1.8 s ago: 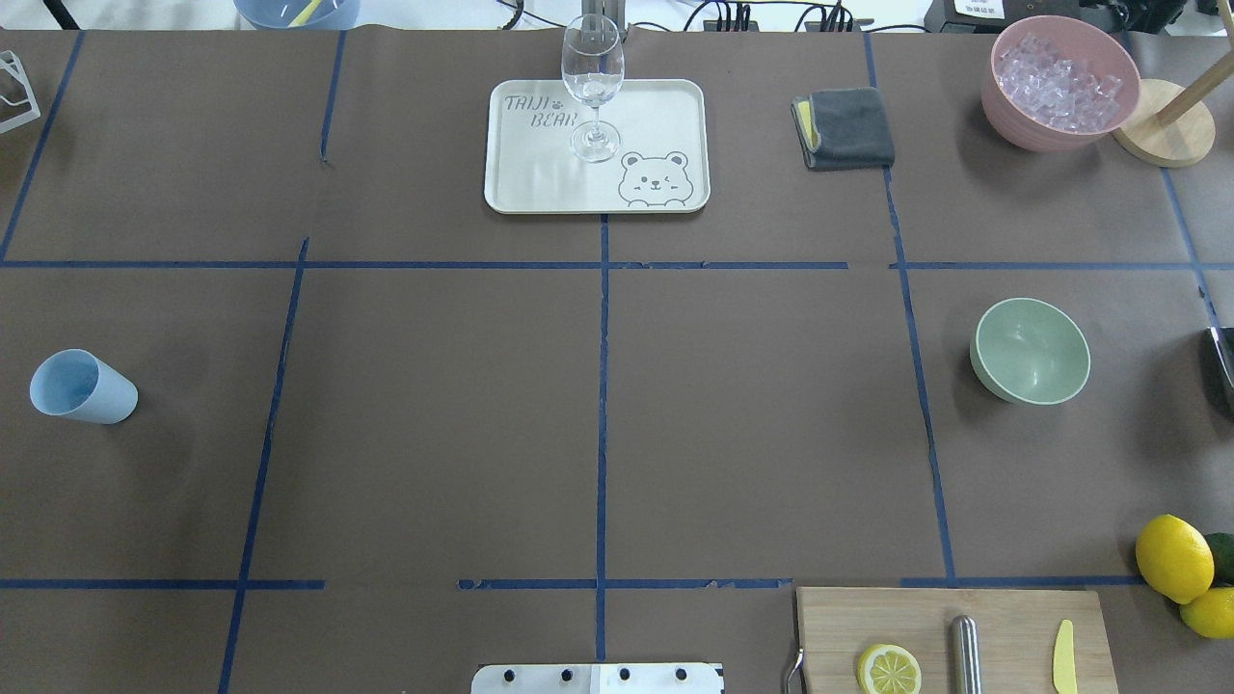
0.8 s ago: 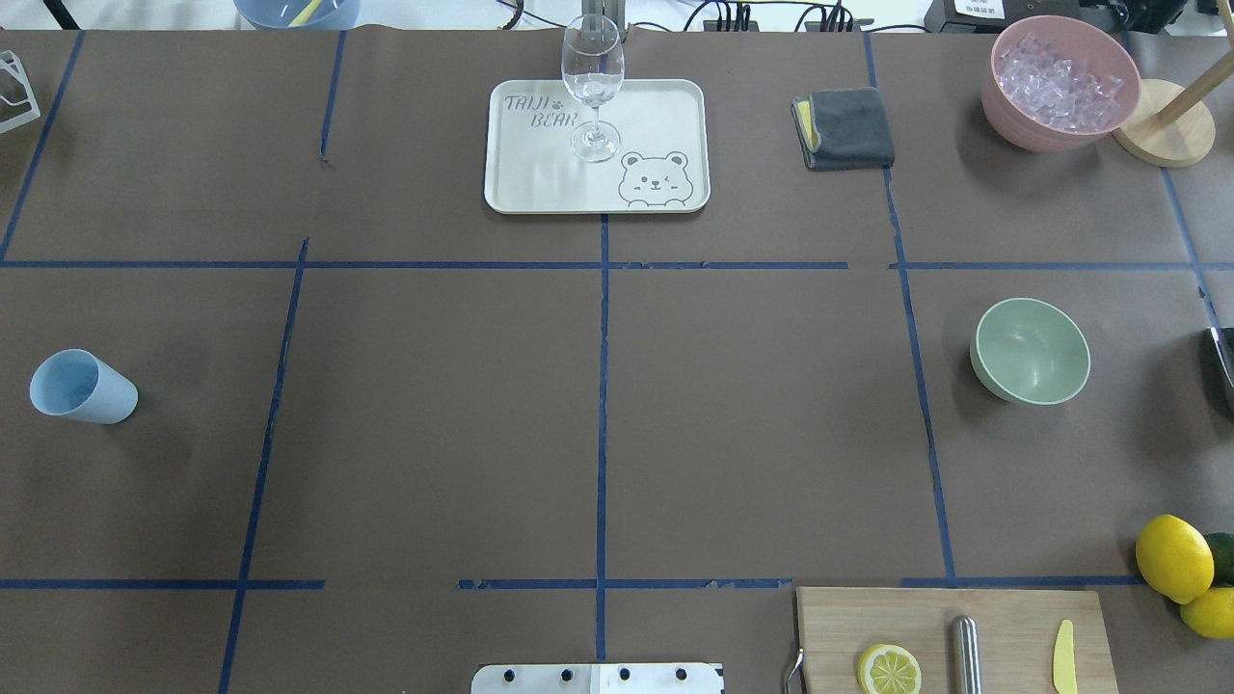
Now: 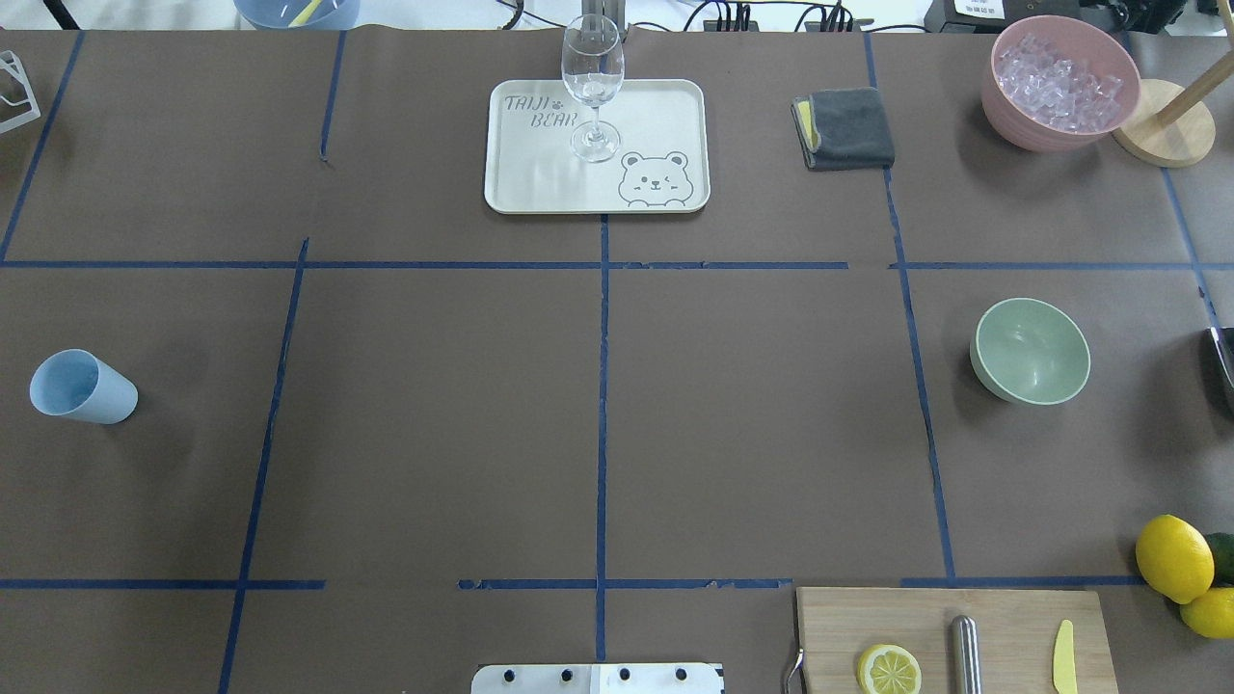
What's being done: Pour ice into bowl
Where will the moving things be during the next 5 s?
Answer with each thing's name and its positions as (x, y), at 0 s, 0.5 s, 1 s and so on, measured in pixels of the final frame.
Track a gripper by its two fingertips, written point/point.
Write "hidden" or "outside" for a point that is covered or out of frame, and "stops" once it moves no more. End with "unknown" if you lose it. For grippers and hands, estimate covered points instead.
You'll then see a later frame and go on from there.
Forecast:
green bowl: (1030, 351) (1030, 351) (1030, 351) (1030, 351) (1030, 351) (1017, 351) (973, 343) (770, 352) (593, 365) (521, 363) (499, 360)
robot's right gripper: outside (1220, 350)/outside (1095, 348)/(1163, 342) (1040, 343)/(1106, 343) (1032, 353)/(1085, 353) (1056, 355)/(1060, 355) (1006, 343)/(1010, 343) (803, 368)/(807, 369) (606, 391)/(609, 393) (561, 389)/(564, 391) (543, 382)/(549, 385)

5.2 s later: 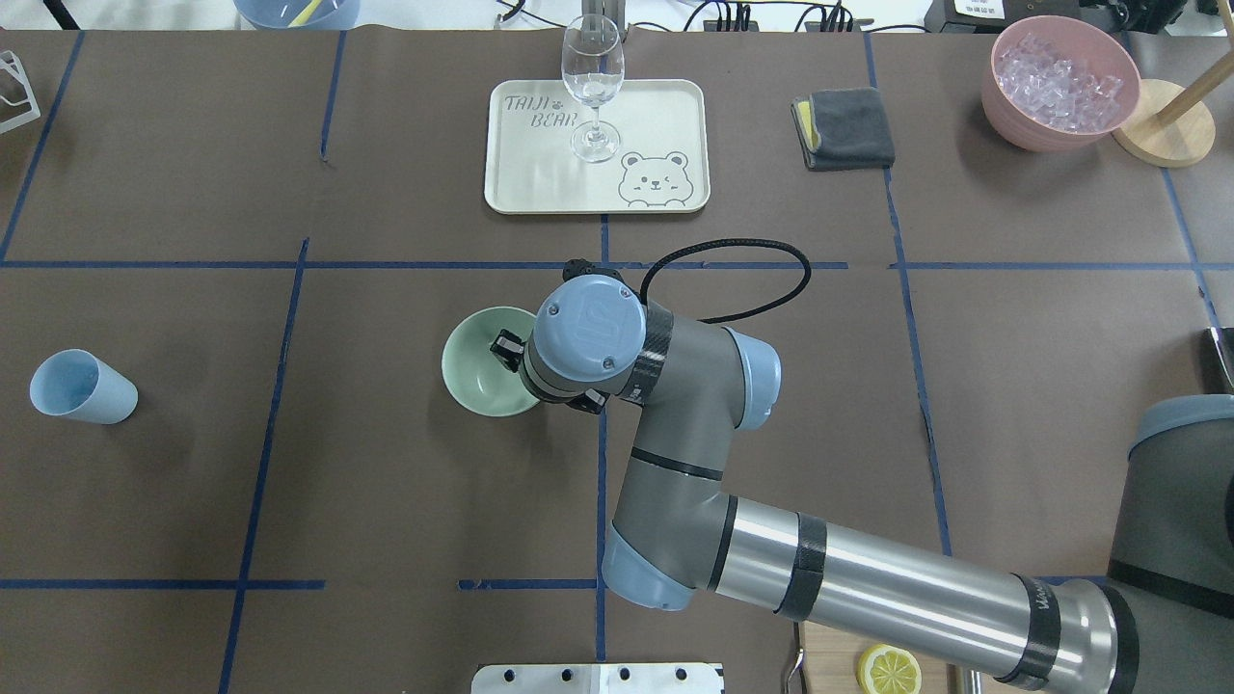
robot's left gripper: outside outside outside outside outside/(13, 402) outside/(34, 404) outside/(54, 409) outside/(71, 418) (17, 427)/(98, 424) (24, 420)/(104, 417) (37, 418)/(116, 415)
robot's right gripper: (537, 380)/(550, 388) (516, 356)/(577, 393) (631, 307)/(698, 348) (775, 300)/(846, 329) (814, 302)/(887, 325) stops

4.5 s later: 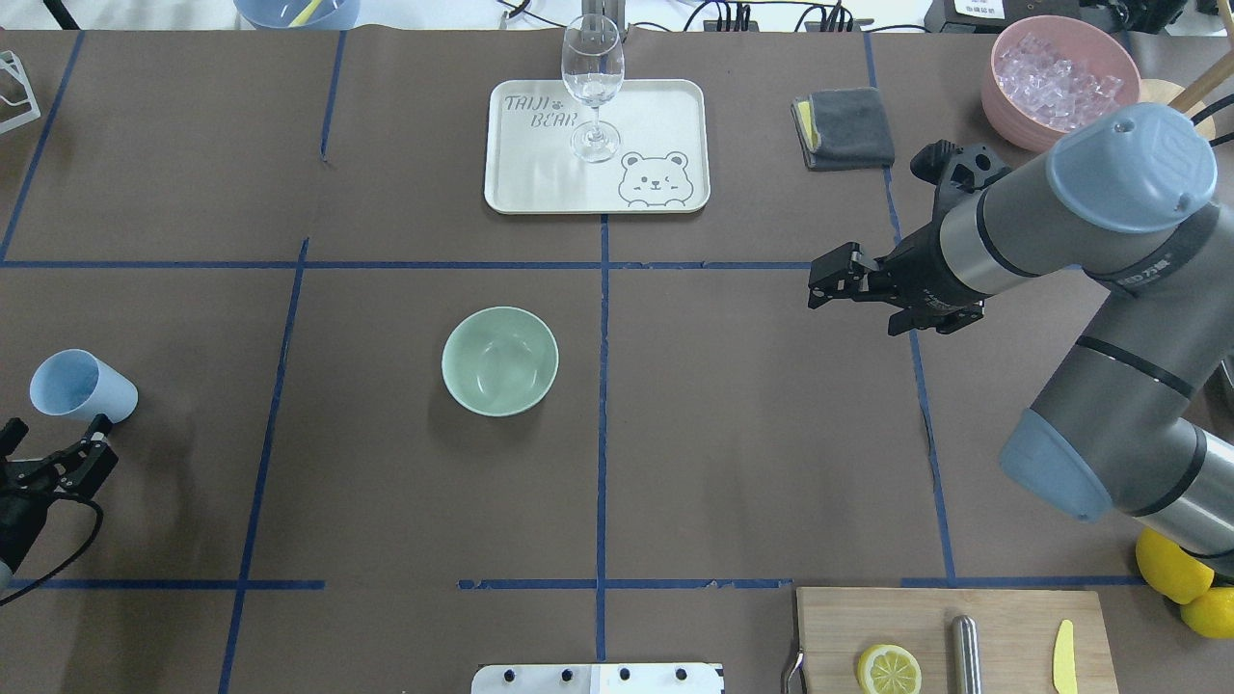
light blue cup: (83, 387) (83, 387) (83, 387) (83, 387) (83, 387) (83, 387) (80, 385) (75, 377) (81, 363) (155, 339) (257, 326)
robot's left gripper: (24, 421)/(104, 417) (37, 418)/(115, 415) (57, 424)/(133, 421) (54, 419)/(131, 416) (59, 405)/(135, 399) (54, 386)/(130, 377) (56, 380)/(132, 372) (61, 372)/(124, 364) (71, 354)/(127, 351) (154, 321)/(211, 327) (242, 292)/(304, 310)

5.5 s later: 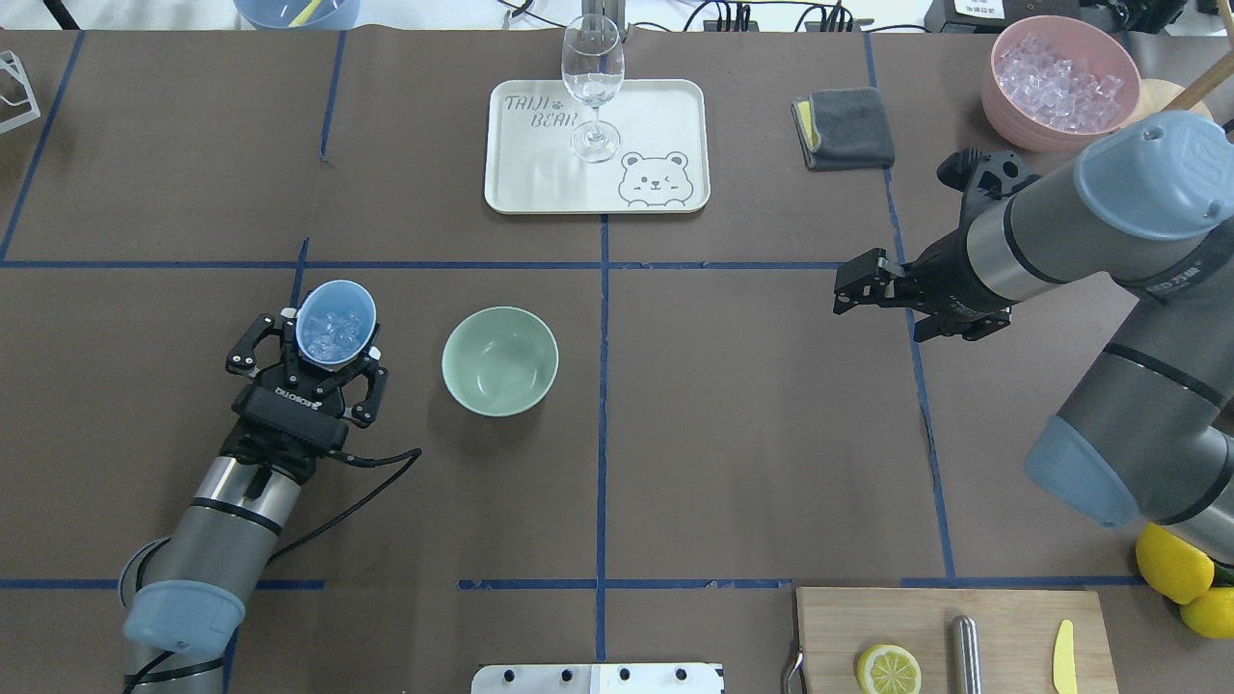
light blue cup: (336, 326) (420, 333) (439, 339) (433, 327) (439, 335) (436, 331) (432, 327) (385, 329) (290, 339) (189, 352) (123, 356)
clear ice cubes: (334, 335) (418, 339) (438, 345) hidden (492, 372) (498, 370) stops
robot's left gripper: (320, 289)/(378, 318) (404, 293)/(447, 329) (429, 293)/(447, 336) (447, 283)/(442, 325) (460, 295)/(439, 335) (459, 299)/(435, 339) (452, 286)/(436, 330) (389, 284)/(409, 333) (272, 314)/(324, 348) (172, 349)/(230, 361) (96, 340)/(156, 340)

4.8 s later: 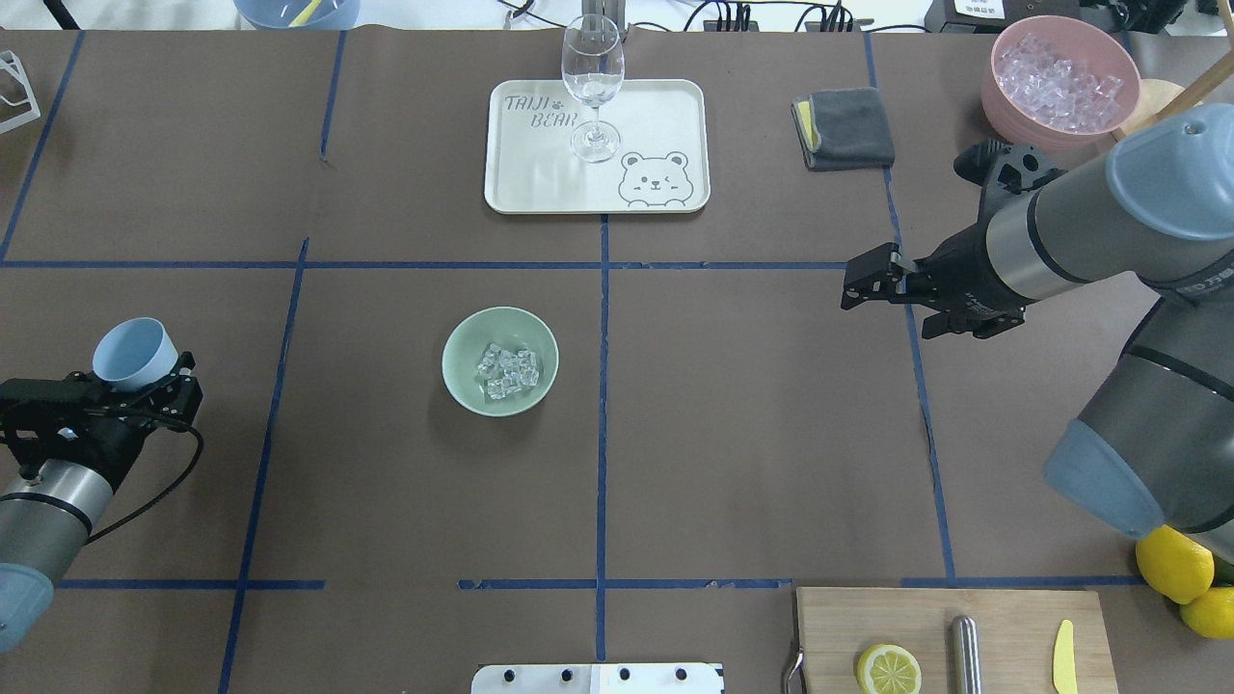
light blue cup: (139, 357) (106, 355) (85, 355) (89, 357) (88, 359) (86, 362) (91, 369) stops
robot's left gripper: (131, 350)/(190, 353) (69, 337)/(129, 336) (78, 345)/(135, 343) (79, 347)/(136, 345) (78, 348)/(135, 346) (73, 352)/(136, 350) (68, 360)/(145, 358) (61, 380)/(138, 382) (69, 426)/(143, 434) (71, 452)/(143, 470) (13, 450)/(82, 482)
robot's right gripper: (847, 302)/(921, 328) (849, 302)/(923, 328) (849, 302)/(923, 328) (848, 302)/(922, 328) (848, 301)/(923, 327) (849, 300)/(923, 326) (849, 300)/(923, 326) (849, 300)/(924, 327) (850, 301)/(924, 328) (845, 303)/(920, 329) (751, 350)/(825, 377)

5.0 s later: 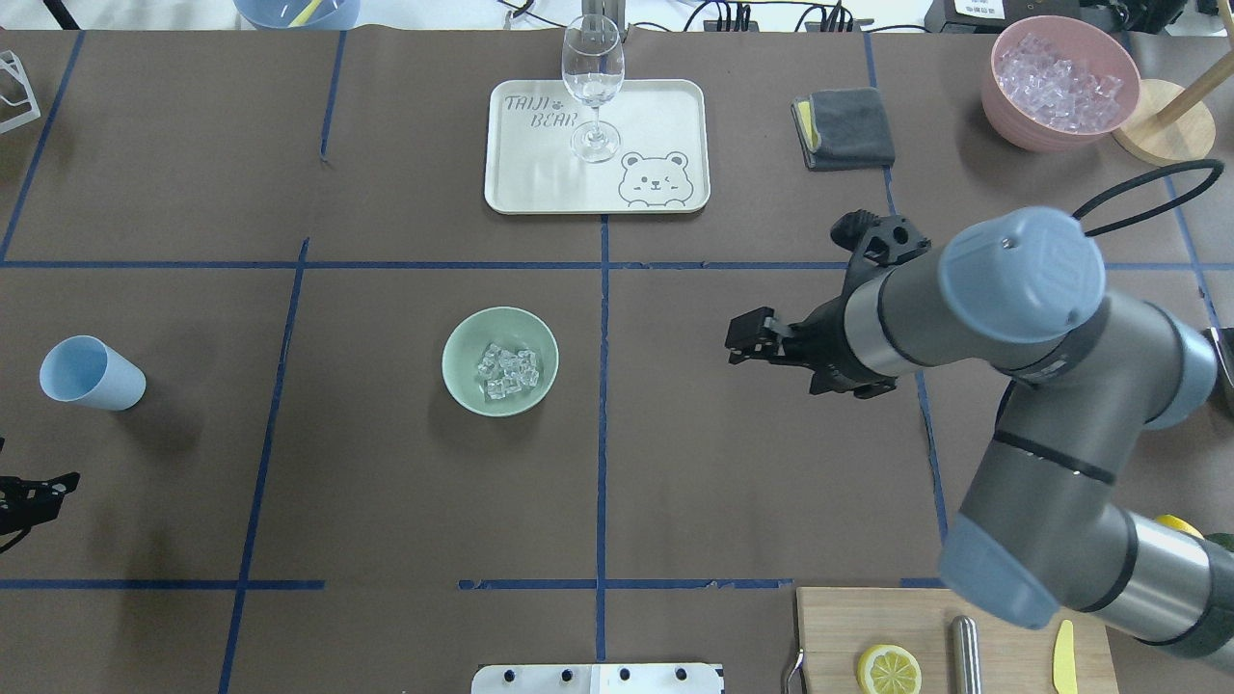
green bowl: (499, 360) (499, 360) (499, 360) (499, 360) (499, 360) (516, 339) (561, 309) (704, 285) (887, 311) (1018, 354) (1053, 371)
clear ice cubes: (507, 370) (507, 370) (507, 370) (507, 370) (507, 370) (517, 349) (558, 321) (697, 299) (872, 325) (998, 366) (1034, 383)
robot's left gripper: (6, 447)/(75, 481) outside outside outside outside outside outside outside outside outside outside
robot's right gripper: (735, 356)/(808, 383) (595, 376)/(665, 406) (539, 360)/(606, 390) (526, 356)/(588, 383) (531, 364)/(564, 379) (531, 362)/(549, 370) (600, 342)/(604, 344) (738, 309)/(742, 311) (940, 327)/(944, 328) (1066, 372)/(1070, 373) (1095, 384)/(1098, 384)

